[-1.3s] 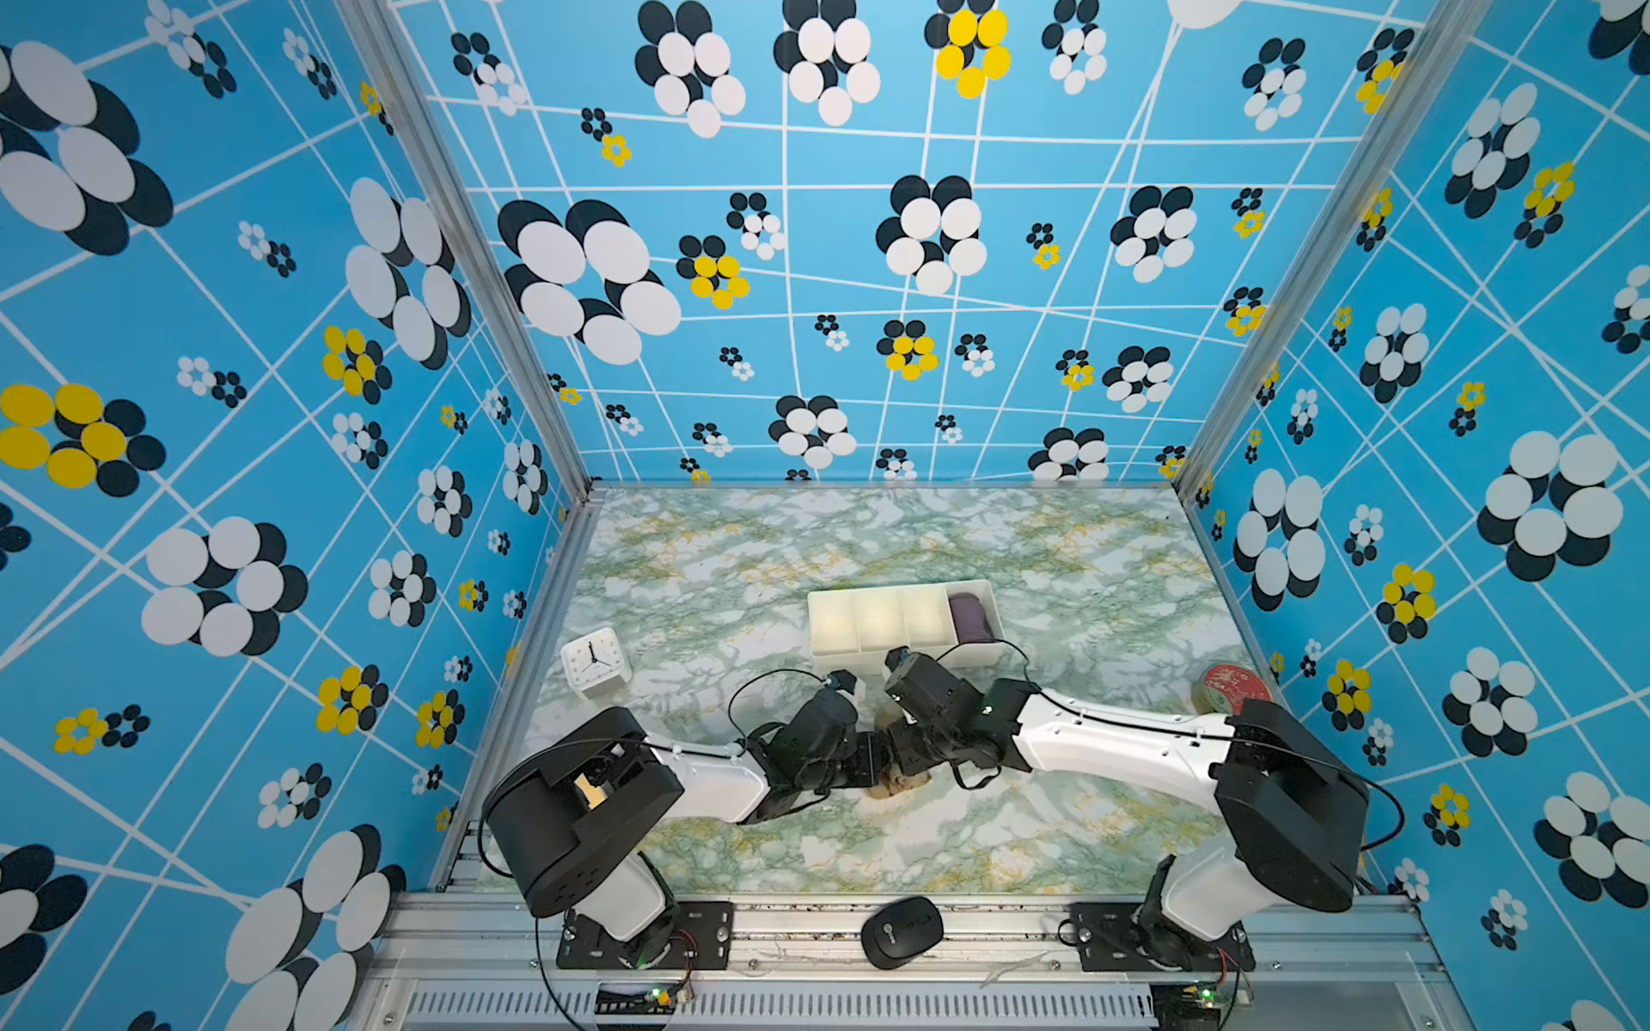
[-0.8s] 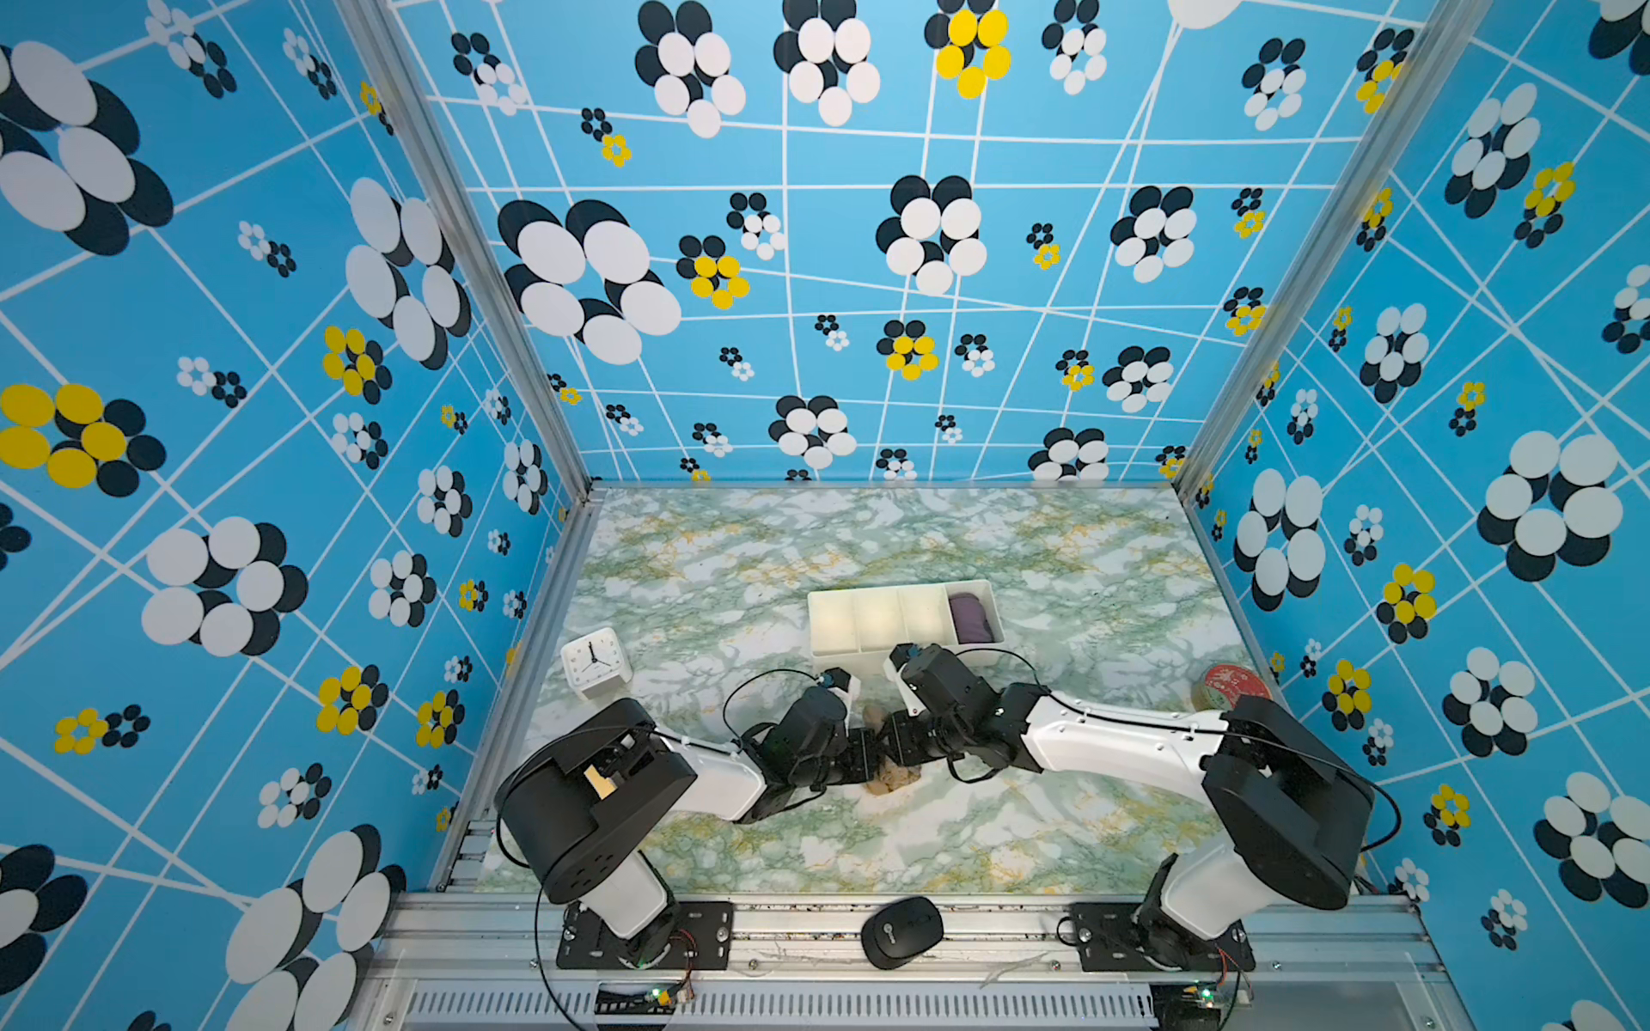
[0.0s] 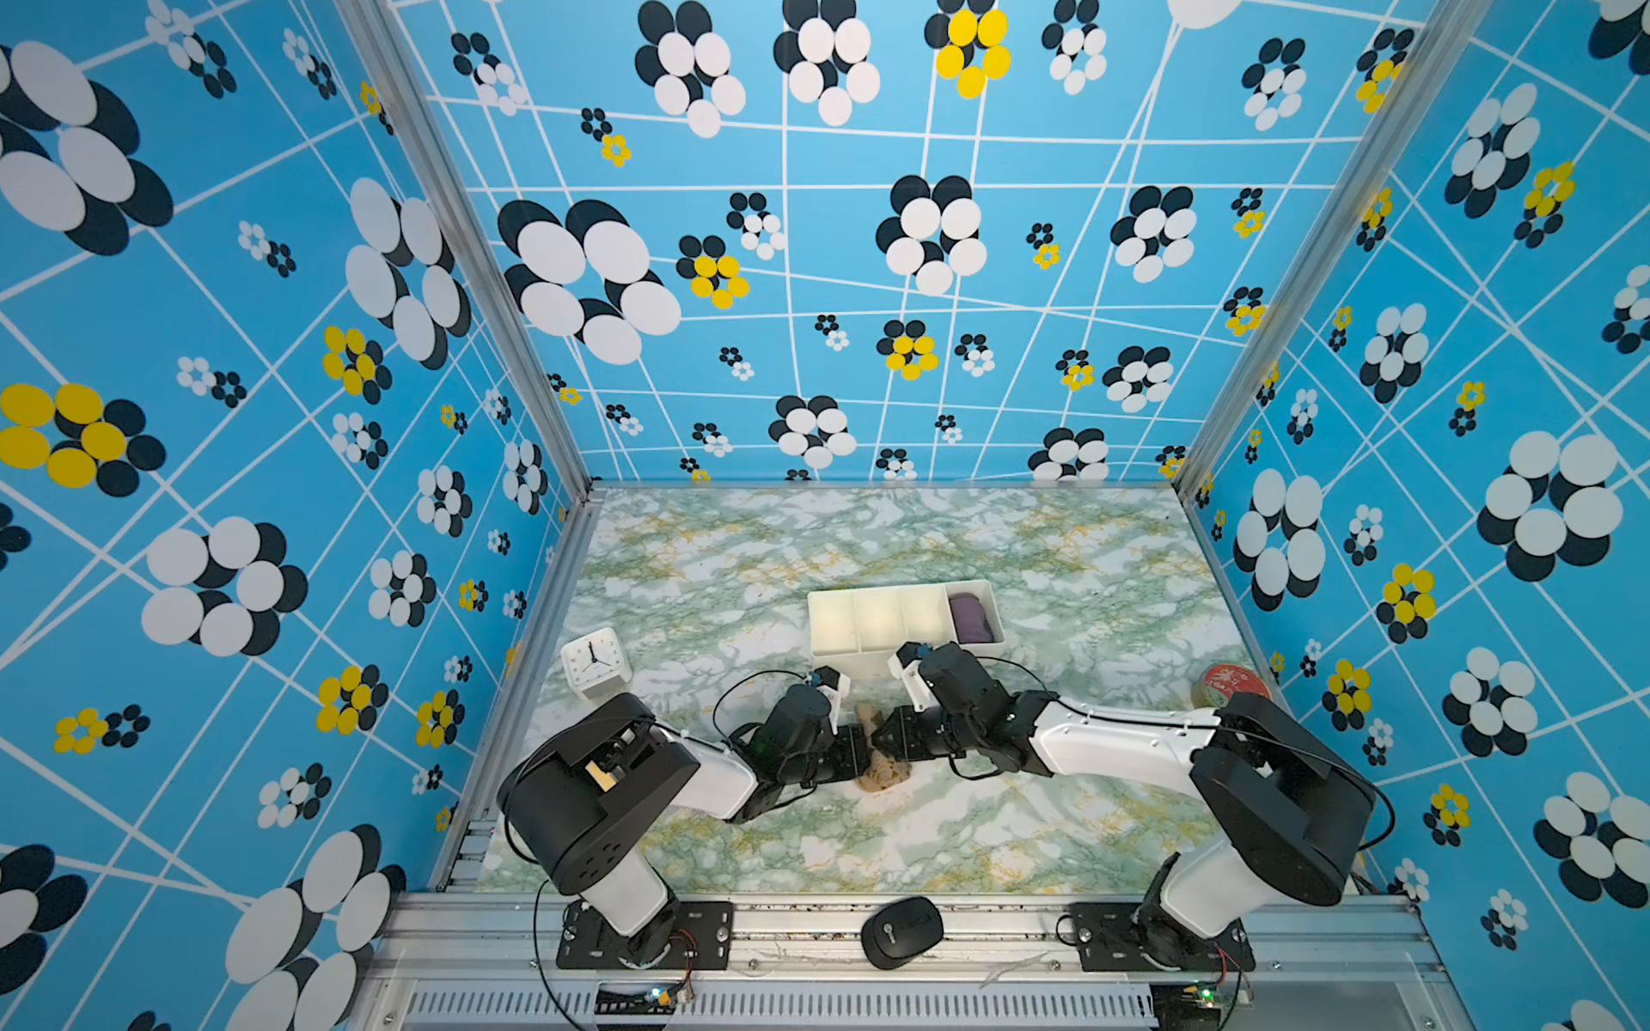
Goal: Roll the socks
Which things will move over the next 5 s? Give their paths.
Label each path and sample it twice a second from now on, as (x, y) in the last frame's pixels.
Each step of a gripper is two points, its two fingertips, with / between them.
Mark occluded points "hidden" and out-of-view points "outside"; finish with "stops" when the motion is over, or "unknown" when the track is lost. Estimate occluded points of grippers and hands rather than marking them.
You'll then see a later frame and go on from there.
brown patterned socks: (882, 750) (863, 756) (845, 761) (829, 766) (826, 769) (822, 772) (822, 774) (832, 777) (843, 779) (850, 782) (858, 785)
robot's left gripper: (880, 753)/(880, 753) (863, 745)/(868, 744) (830, 752)/(839, 750) (807, 760)/(816, 758) (807, 750)/(813, 749) (804, 750)/(809, 749) (809, 749)/(813, 749) (828, 750)/(828, 750) (837, 757)/(837, 757) stops
robot's right gripper: (871, 742)/(876, 741) (860, 738)/(864, 737) (843, 750)/(845, 749) (826, 762)/(829, 761) (817, 768)/(822, 765) (814, 770)/(819, 767) (814, 771)/(819, 768) (826, 773)/(834, 769) (835, 776)/(844, 772) stops

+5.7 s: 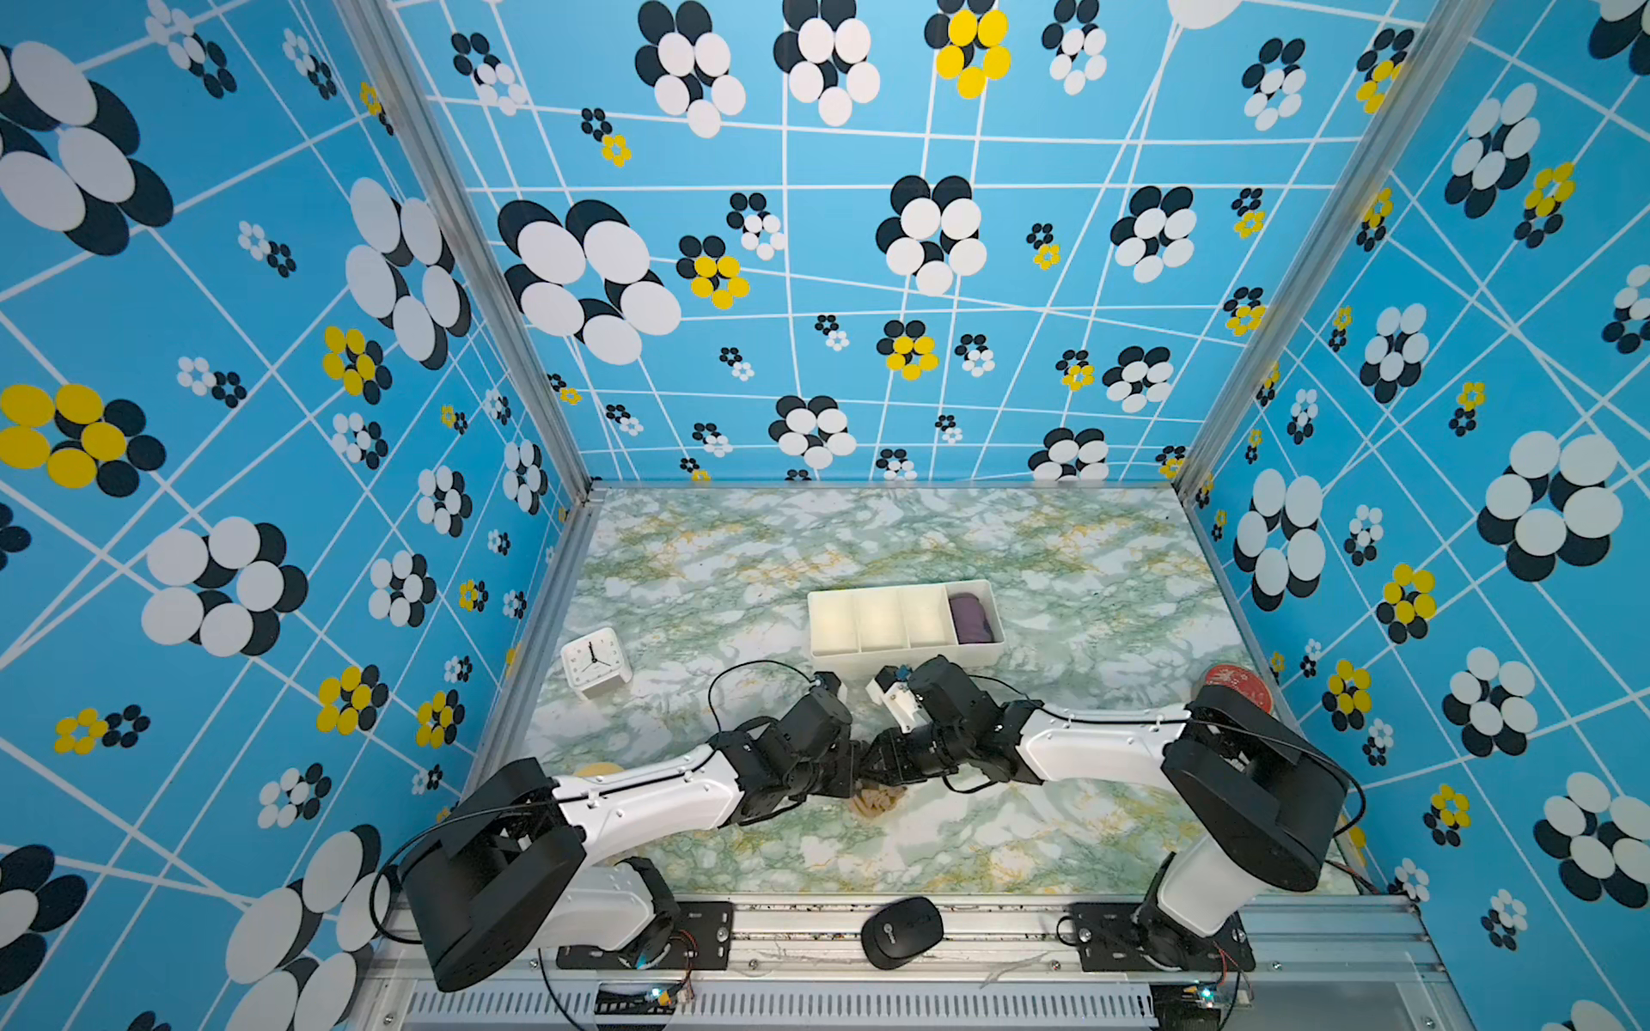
brown patterned socks: (874, 786) (878, 787) (881, 788) (887, 775) (890, 763) (894, 757) (900, 752) (911, 750) stops
robot's left gripper: (852, 766)/(852, 766) (855, 768)/(855, 768) (860, 769)/(860, 769) (865, 770)/(868, 770) (872, 750)/(875, 750) (873, 745)/(873, 745) (880, 741)/(880, 741) (891, 743)/(891, 743) stops
robot's right gripper: (856, 771)/(865, 770) (867, 775)/(867, 775) (872, 777)/(873, 777) (884, 755)/(884, 755) (879, 750)/(880, 750) (878, 749)/(879, 749) (885, 742)/(890, 743) (899, 742)/(909, 745) (932, 726)/(945, 730) (928, 745)/(942, 751) (922, 746)/(936, 752)

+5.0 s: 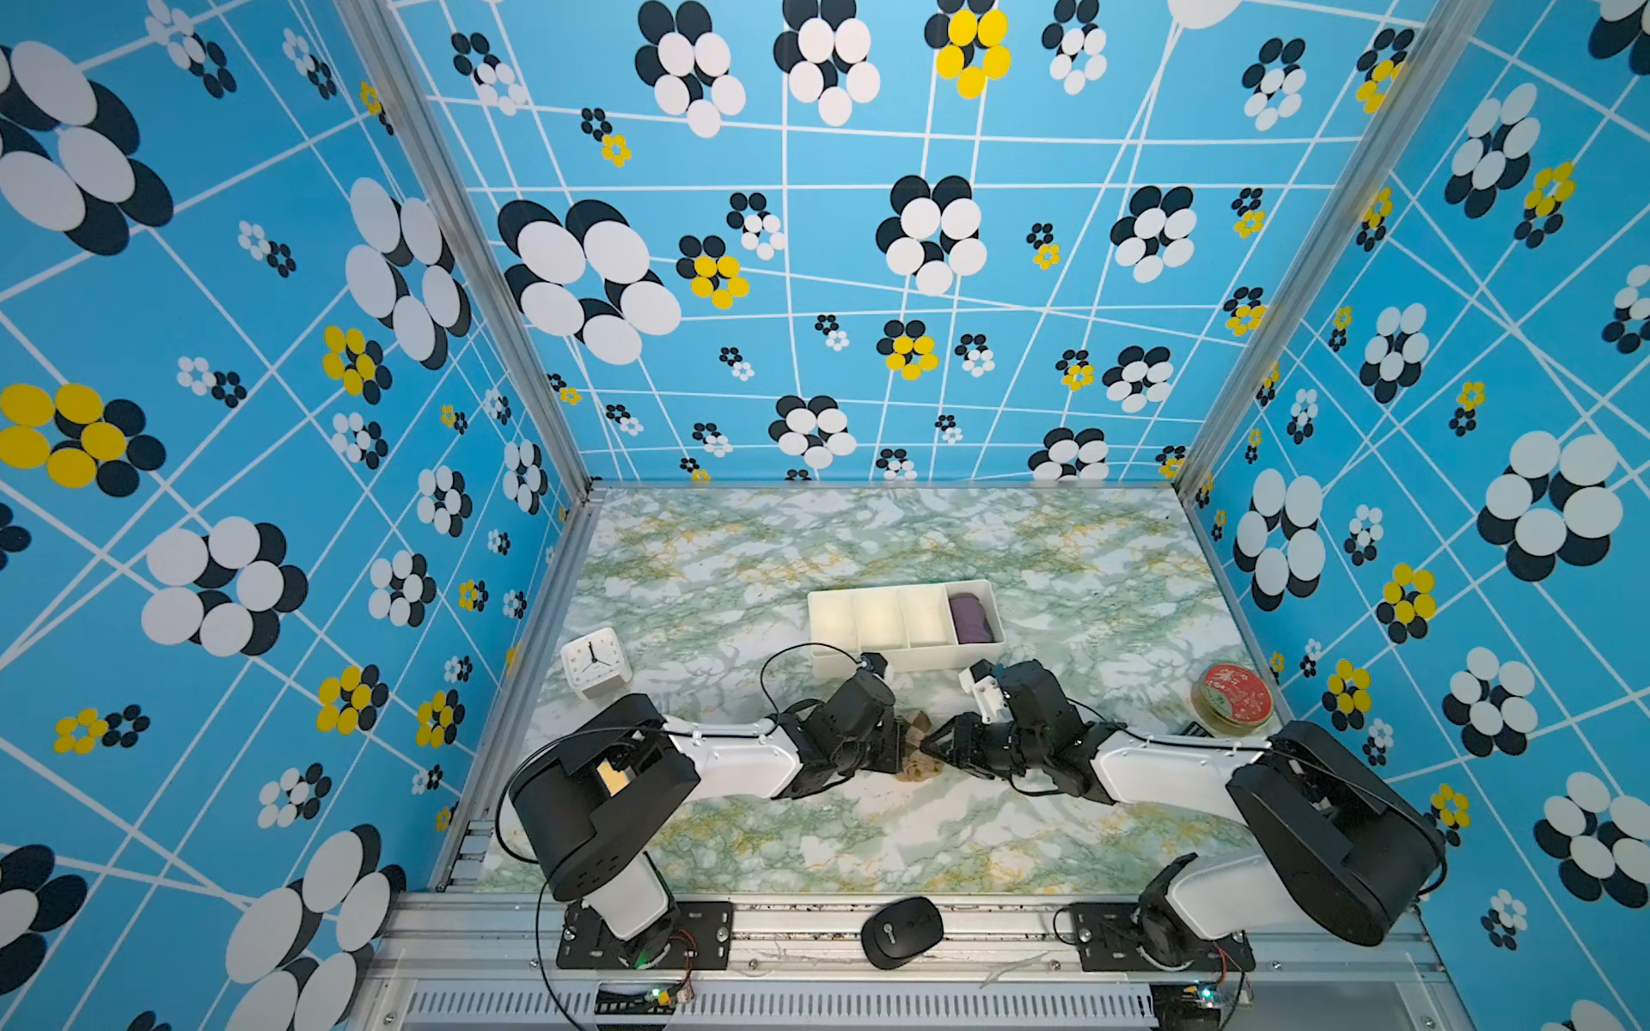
brown patterned socks: (918, 745) (918, 743) (920, 741) (920, 738) (920, 734) (920, 732) (920, 729) (923, 675) (921, 633) (918, 604) (921, 608)
robot's left gripper: (900, 742)/(900, 742) (904, 739)/(904, 739) (908, 736)/(908, 736) (910, 734)/(910, 734) (911, 730)/(911, 730) (909, 726)/(909, 726) (871, 739)/(877, 739) (828, 709)/(833, 709) (812, 712)/(817, 712) stops
robot's right gripper: (922, 746)/(936, 752) (915, 744)/(929, 750) (914, 740)/(928, 747) (914, 737)/(928, 744) (913, 734)/(923, 740) (912, 733)/(922, 736) (919, 733)/(930, 733) (923, 681)/(934, 679) (916, 619)/(928, 618) stops

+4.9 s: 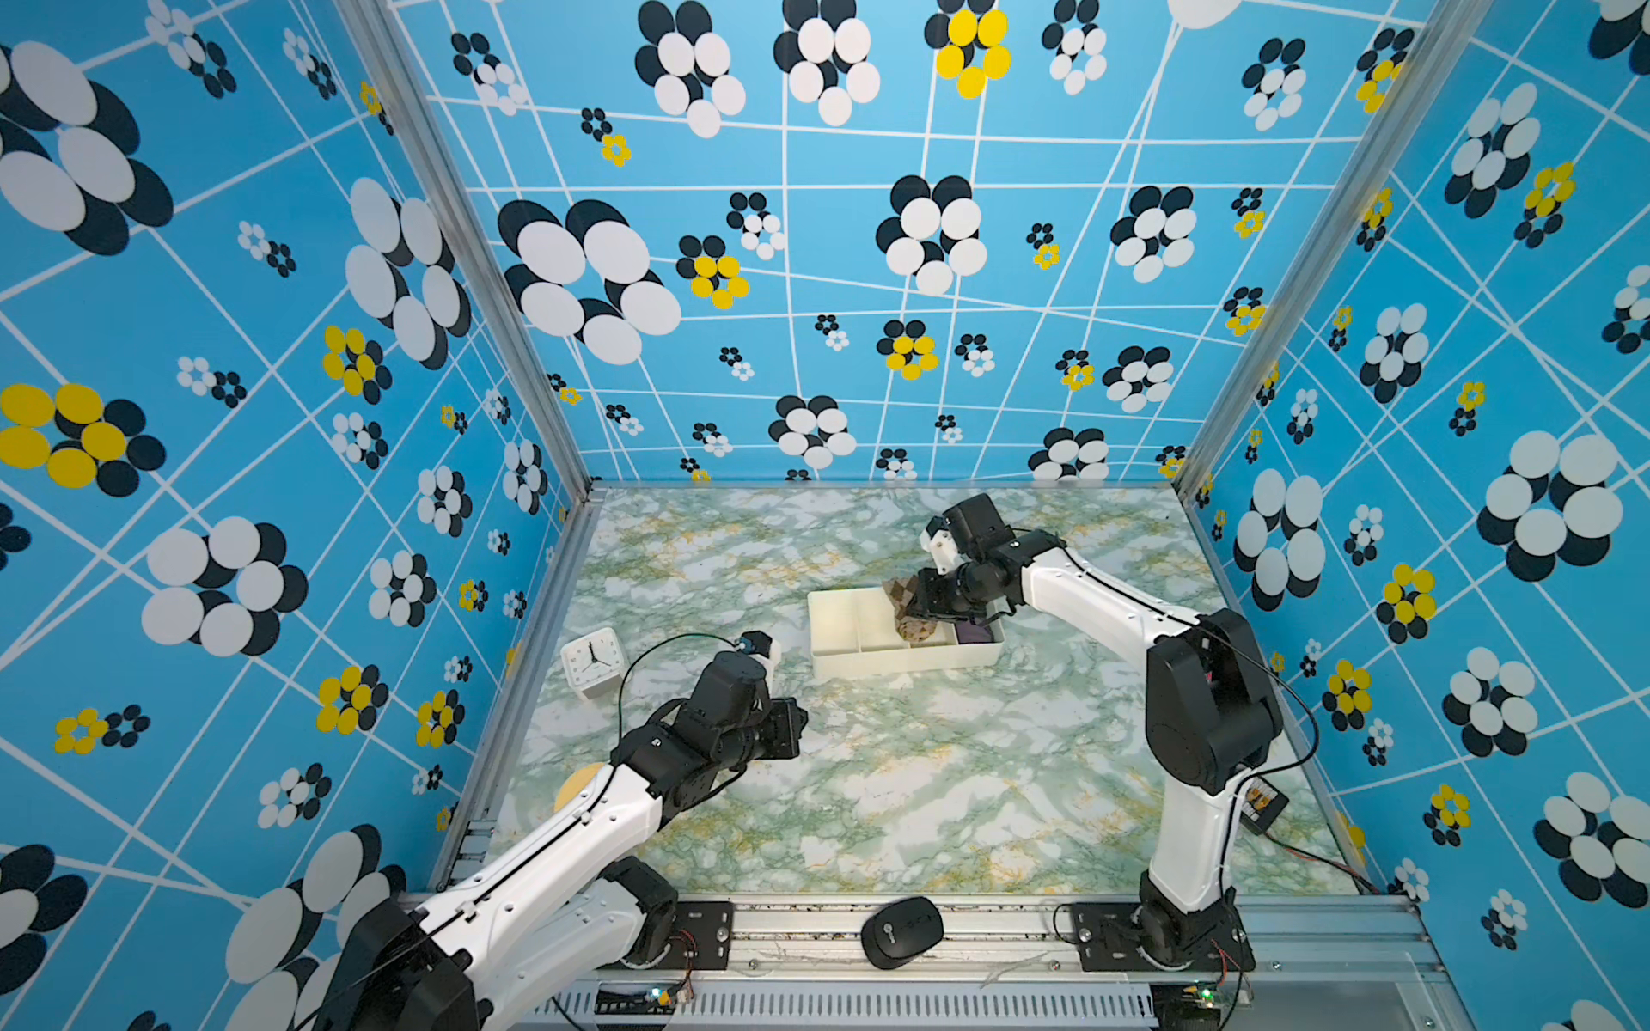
robot's right gripper: (909, 610)/(919, 610) (916, 607)/(926, 608) (926, 624)/(936, 625) (934, 621)/(945, 621) (923, 620)/(934, 618) (921, 620)/(938, 617) (921, 613)/(946, 609) (920, 609)/(950, 604) stops

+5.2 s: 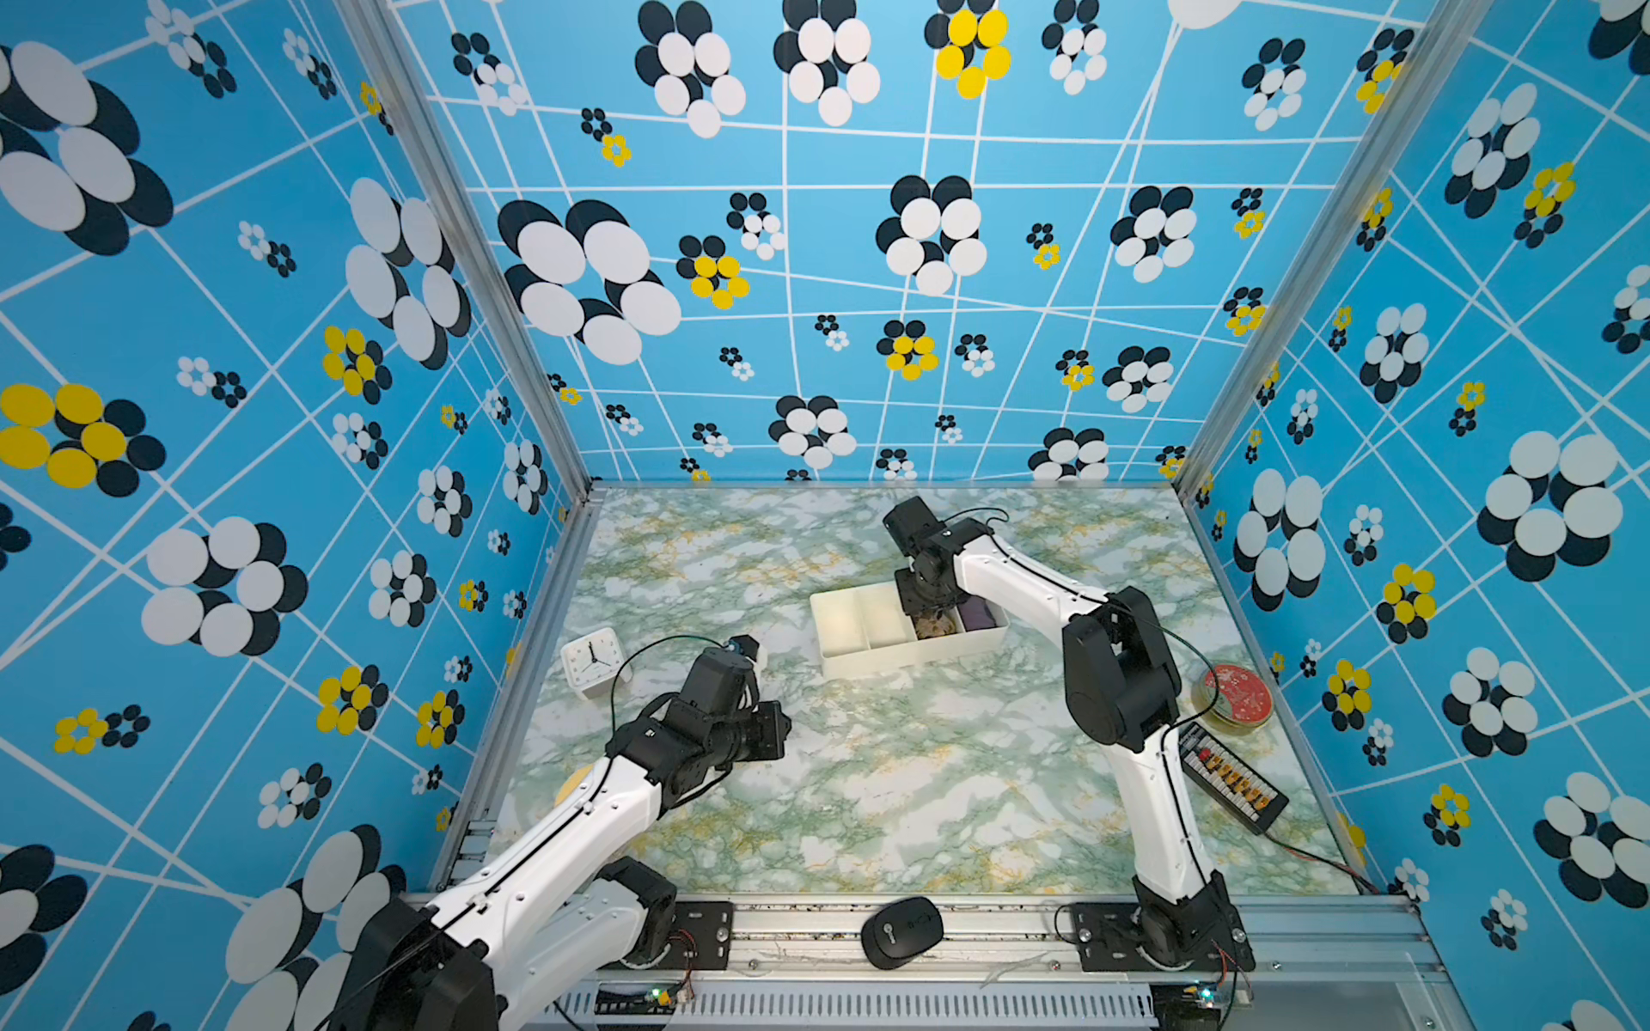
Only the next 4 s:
robot's left gripper: (783, 725)/(790, 724) (784, 721)/(791, 720) (775, 715)/(783, 714) (752, 706)/(779, 702) (731, 702)/(788, 695) (717, 660)/(776, 653) (642, 657)/(706, 649) (663, 623)/(722, 623) (665, 618)/(723, 618)
robot's right gripper: (913, 599)/(942, 593) (917, 584)/(948, 579) (952, 593)/(987, 589) (1087, 612)/(1142, 627) (1108, 615)/(1163, 630) (1094, 634)/(1148, 645) (1091, 618)/(1150, 629) (1090, 618)/(1152, 630) (1079, 614)/(1141, 620)

